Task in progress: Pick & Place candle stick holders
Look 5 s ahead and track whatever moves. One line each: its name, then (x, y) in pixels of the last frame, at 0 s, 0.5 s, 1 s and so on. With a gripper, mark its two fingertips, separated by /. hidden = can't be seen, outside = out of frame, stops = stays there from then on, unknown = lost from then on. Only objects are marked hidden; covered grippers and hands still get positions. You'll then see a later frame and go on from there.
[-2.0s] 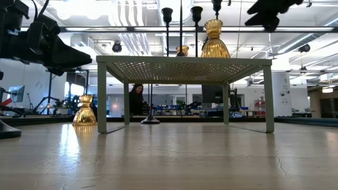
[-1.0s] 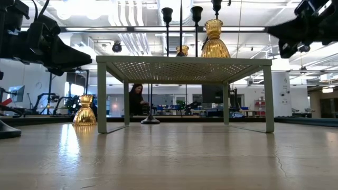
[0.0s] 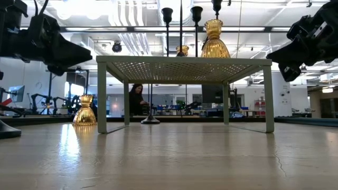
amber ribbed glass candle holder: (85, 110) (85, 110) (85, 110) (85, 110) (85, 110) (85, 110) (85, 110) (84, 110) (86, 110) (90, 106) (92, 85)
robot's left gripper: (90, 57)/(89, 53) (80, 78)/(82, 76) (77, 87)/(80, 85) (72, 100)/(77, 101) (72, 101)/(82, 101) (80, 97)/(91, 97) (84, 100)/(96, 99) (84, 104)/(97, 103) (92, 105)/(99, 105) (102, 98)/(107, 98) (102, 80)/(106, 79)

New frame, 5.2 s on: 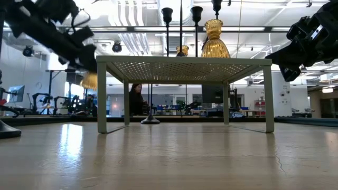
amber ribbed glass candle holder: (93, 74) (105, 43) (116, 41) (127, 39) (138, 37) (146, 42) stops
robot's left gripper: (101, 68)/(105, 68) (111, 36)/(111, 33) (123, 25)/(121, 20) (136, 22)/(134, 16) (147, 26)/(145, 21) (154, 31)/(153, 26) (156, 33)/(155, 28) (156, 37)/(154, 29) (157, 34)/(155, 26) (158, 30)/(156, 22) (159, 30)/(157, 21)

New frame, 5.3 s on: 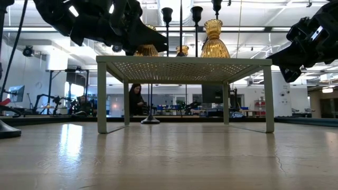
robot's left gripper: (165, 36)/(164, 29) (165, 32)/(164, 24) (165, 33)/(164, 25) (165, 34)/(164, 24) (153, 12)/outside (111, 4)/outside (54, 49)/(46, 31) (21, 71)/(9, 53) (2, 76)/outside (13, 56)/outside (13, 48)/outside

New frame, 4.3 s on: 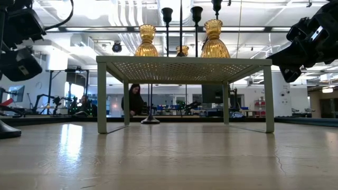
black metal candlestick holder: (1, 68) (1, 68) (1, 68) (1, 68) (1, 68) (5, 64) (11, 57) (30, 43) (67, 29) (99, 26) (126, 25)
robot's left gripper: (13, 59)/outside (6, 47)/outside (13, 49)/outside (8, 57)/outside (15, 38)/outside (18, 28)/outside (18, 24)/(15, 21) (43, 9)/(41, 7) outside outside outside

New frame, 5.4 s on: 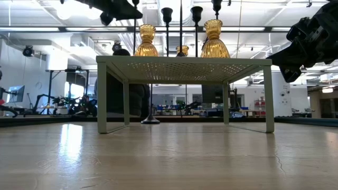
robot's left gripper: (135, 11)/(135, 10) (129, 14)/(130, 14) (133, 16)/(133, 16) (138, 16)/(139, 15) (139, 16)/(139, 16) (139, 16)/(139, 15) (139, 16)/(140, 14) (139, 14)/(140, 12) (134, 18)/(135, 13) (106, 17)/(108, 12) (98, 49)/(106, 47)

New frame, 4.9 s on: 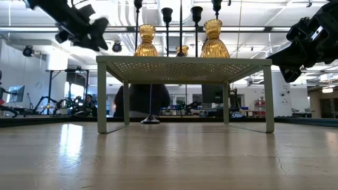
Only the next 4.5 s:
black metal candlestick holder: (151, 93) (151, 93) (151, 93) (151, 93) (151, 93) (151, 93) (151, 93) (143, 87) (123, 68) (104, 40)
robot's left gripper: (96, 46)/(104, 43) (106, 58)/(113, 57) (125, 63)/(128, 61) (137, 73)/(140, 71) (146, 76)/(148, 73) (150, 74)/(151, 71) (153, 75)/(154, 72) (150, 68)/(150, 68) (124, 53)/(125, 53) (104, 25)/(104, 25)

